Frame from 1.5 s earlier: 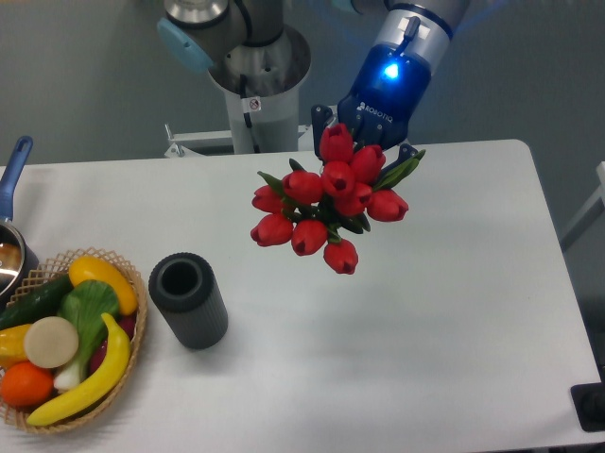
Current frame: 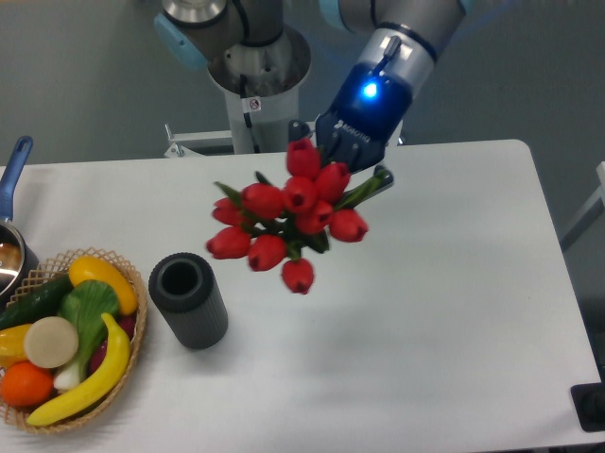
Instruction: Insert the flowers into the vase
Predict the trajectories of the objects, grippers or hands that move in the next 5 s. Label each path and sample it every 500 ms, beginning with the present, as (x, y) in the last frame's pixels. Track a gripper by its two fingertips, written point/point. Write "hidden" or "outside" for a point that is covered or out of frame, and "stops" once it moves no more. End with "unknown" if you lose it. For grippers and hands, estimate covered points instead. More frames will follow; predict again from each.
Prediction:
red tulip bouquet: (287, 217) (210, 199) (143, 204) (104, 220) (106, 224) (118, 239) (134, 254) (150, 270) (156, 277) (160, 277) (169, 272)
gripper: (311, 228)/(293, 217) (238, 229)/(222, 214) (164, 231)/(152, 214) (140, 251)/(130, 234) (137, 256)/(128, 239) (140, 259)/(131, 241) (162, 278)/(152, 259) (167, 285)/(157, 266) (171, 288)/(161, 270) (173, 290)/(163, 270) (183, 290)/(172, 270)

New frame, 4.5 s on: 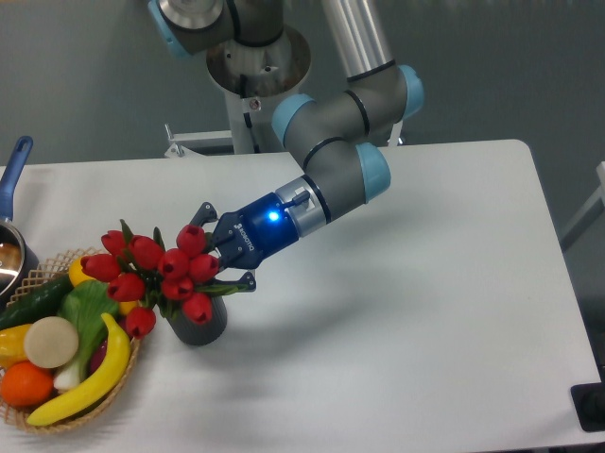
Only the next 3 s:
red tulip bouquet: (160, 277) (169, 272) (171, 265) (169, 247) (170, 241) stops
dark grey cylindrical vase: (187, 297) (186, 300) (189, 301) (200, 303) stops
gripper: (173, 290)/(163, 270) (183, 290)/(172, 270) (194, 297)/(171, 257) (213, 297)/(183, 249) (239, 285)/(206, 242) (290, 274)/(247, 236) (370, 217)/(319, 195)

